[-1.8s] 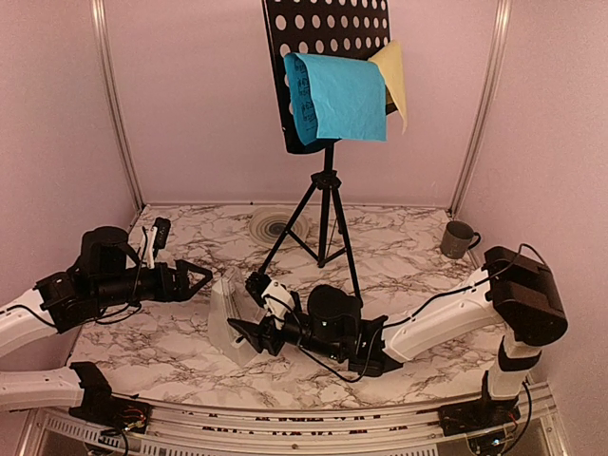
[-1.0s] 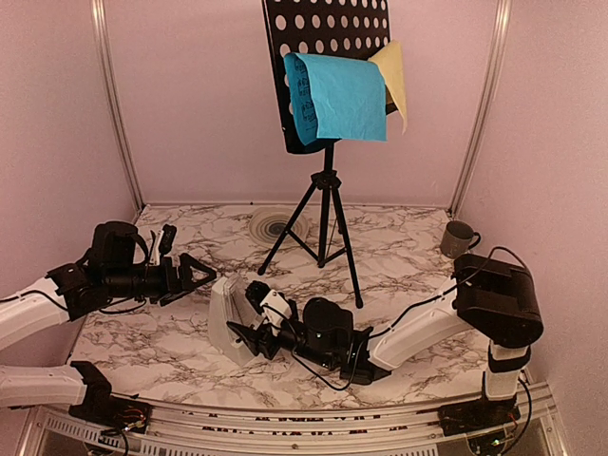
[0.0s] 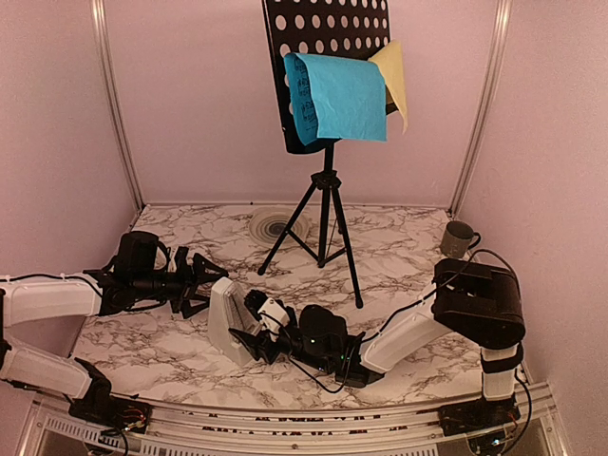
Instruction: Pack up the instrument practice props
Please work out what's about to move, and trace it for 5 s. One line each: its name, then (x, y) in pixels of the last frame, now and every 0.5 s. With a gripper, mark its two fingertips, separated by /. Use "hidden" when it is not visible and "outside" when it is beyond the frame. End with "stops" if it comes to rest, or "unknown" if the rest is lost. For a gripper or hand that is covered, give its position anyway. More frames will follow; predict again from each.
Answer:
robot's left gripper: (213, 301)/(227, 274) (213, 302)/(227, 275) (213, 303)/(227, 277) (213, 305)/(226, 278) (212, 305)/(226, 279) (214, 305)/(227, 278) (214, 306)/(226, 279) (214, 304)/(226, 277) (184, 256)/(200, 233) (177, 262)/(202, 261) (184, 273)/(211, 282)
robot's right gripper: (233, 328)/(252, 305) (230, 327)/(249, 304) (230, 328)/(249, 305) (231, 325)/(250, 303) (230, 330)/(249, 308) (230, 330)/(249, 309) (227, 330)/(246, 308) (225, 330)/(243, 308) stops

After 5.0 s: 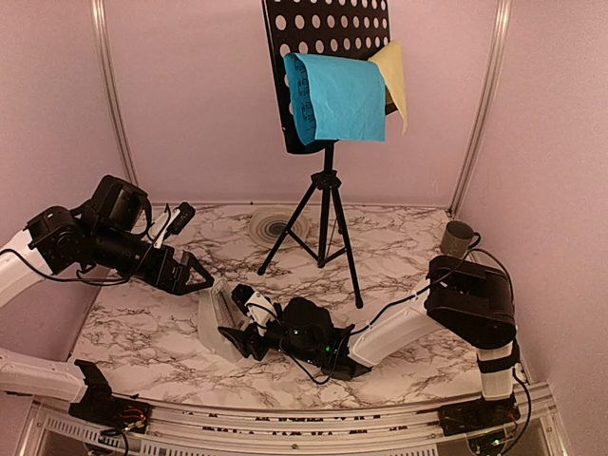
robot's left gripper: (185, 274)/(212, 283) (194, 285)/(224, 297) (197, 283)/(223, 292) (201, 286)/(222, 293) (203, 286)/(218, 291) (200, 286)/(225, 295) (190, 273)/(220, 278) (191, 281)/(217, 284) (193, 284)/(218, 287) (182, 272)/(208, 273) (165, 250)/(187, 248)
robot's right gripper: (221, 330)/(239, 308) (221, 329)/(239, 307) (220, 330)/(238, 307) (220, 330)/(238, 307) (219, 329)/(237, 307) (220, 330)/(237, 308) (220, 336)/(245, 303) (218, 319)/(244, 286) (222, 316)/(247, 283) (227, 300)/(252, 269) (224, 288)/(247, 262)

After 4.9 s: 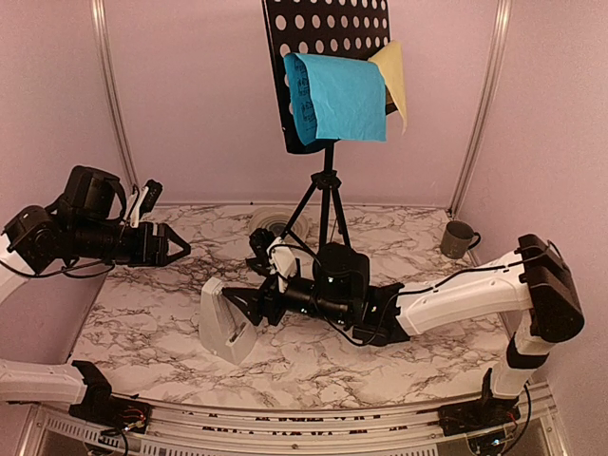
white metronome: (224, 323) (224, 323) (224, 323) (224, 323) (224, 323) (224, 323) (224, 323) (224, 323) (221, 321) (203, 310) (198, 305)
robot's left gripper: (167, 252)/(189, 250) (166, 256)/(191, 255) (177, 278)/(205, 283) (167, 284)/(195, 286) (159, 281)/(188, 282) (157, 272)/(187, 271) (158, 270)/(188, 268) (160, 271)/(189, 269) (152, 267)/(181, 262) stops
robot's right gripper: (225, 290)/(248, 263) (229, 278)/(252, 256) (248, 276)/(272, 254) (262, 315)/(282, 291) (272, 339)/(283, 326) (281, 347)/(281, 347) (281, 348)/(282, 348) (276, 349)/(278, 347) (252, 355)/(256, 350) (231, 338)/(236, 332) (228, 327)/(234, 322)

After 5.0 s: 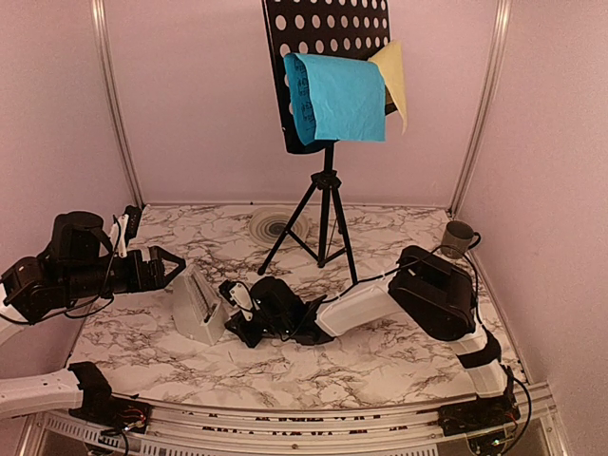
white metronome: (198, 305) (198, 305) (198, 305) (198, 305) (198, 305) (198, 305) (199, 302) (201, 293) (200, 298) (198, 304) (198, 304)
robot's left gripper: (155, 270)/(184, 264) (156, 272)/(184, 266) (154, 265)/(181, 259) (160, 270)/(185, 262) (169, 296)/(195, 289) (179, 320)/(210, 316) (182, 337)/(215, 333) (189, 333)/(217, 330) (180, 337)/(206, 332) (162, 322)/(194, 314) (150, 276)/(187, 272)
robot's right gripper: (228, 327)/(234, 322) (238, 325)/(243, 318) (243, 311)/(249, 303) (253, 307)/(260, 299) (260, 300)/(267, 291) (270, 303)/(278, 294) (272, 301)/(288, 282) (276, 296)/(294, 276) (256, 303)/(273, 284) stops

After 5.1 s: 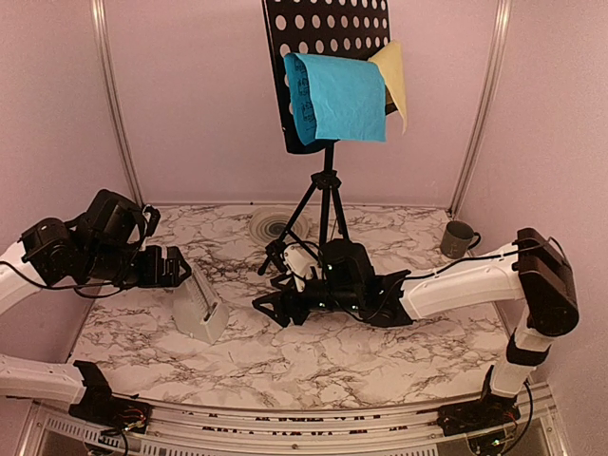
white metronome: (198, 304) (198, 304) (199, 304) (195, 301) (192, 297) (188, 296) (174, 287) (161, 272) stops
robot's left gripper: (153, 275)/(190, 272) (171, 270)/(201, 273) (185, 271)/(205, 274) (168, 259)/(191, 262) (172, 269)/(200, 272) (168, 275)/(191, 278) (152, 266)/(173, 268) (138, 252)/(159, 253) (139, 260)/(167, 262) (135, 235)/(170, 234) (108, 200)/(145, 194)
robot's right gripper: (255, 303)/(272, 284) (256, 305)/(273, 285) (256, 304)/(273, 284) (256, 304)/(273, 284) (257, 302)/(274, 282) (257, 303)/(275, 283) (259, 302)/(277, 282) (264, 302)/(282, 282) (266, 299)/(285, 279) stops

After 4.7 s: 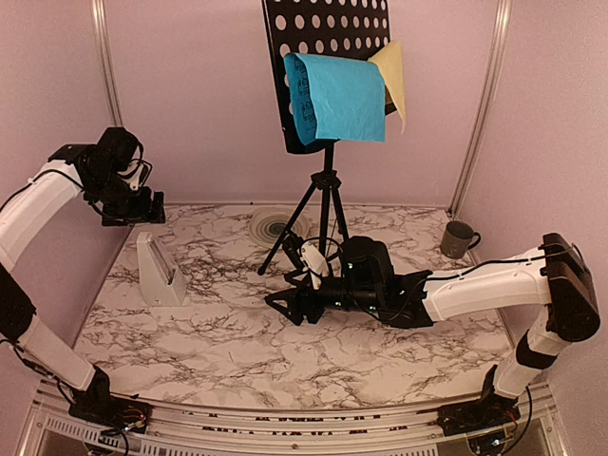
blue sheet music: (334, 99) (334, 99) (334, 99) (334, 99) (334, 99) (329, 100) (332, 104) (333, 106) (333, 105) (336, 89) (337, 76)
yellow sheet music: (386, 82) (386, 82) (386, 82) (386, 82) (386, 82) (384, 84) (390, 88) (391, 89) (391, 89) (390, 91) (385, 95)
robot's left gripper: (128, 223)/(163, 221) (106, 194)/(141, 185) (167, 194)/(193, 188) (241, 195)/(263, 199) (272, 201)/(287, 210) (277, 207)/(289, 215) (269, 206)/(282, 216) (231, 163)/(246, 181) (233, 113)/(261, 136) (241, 90)/(276, 115) (236, 53)/(277, 74)
robot's right gripper: (267, 299)/(286, 279) (268, 296)/(290, 274) (312, 253)/(340, 234) (361, 232)/(378, 227) (344, 234)/(354, 231) (337, 237)/(339, 236) (339, 250)/(343, 248) (344, 241)/(360, 235) (360, 198)/(374, 195) (380, 130)/(392, 131) (379, 58)/(394, 62)

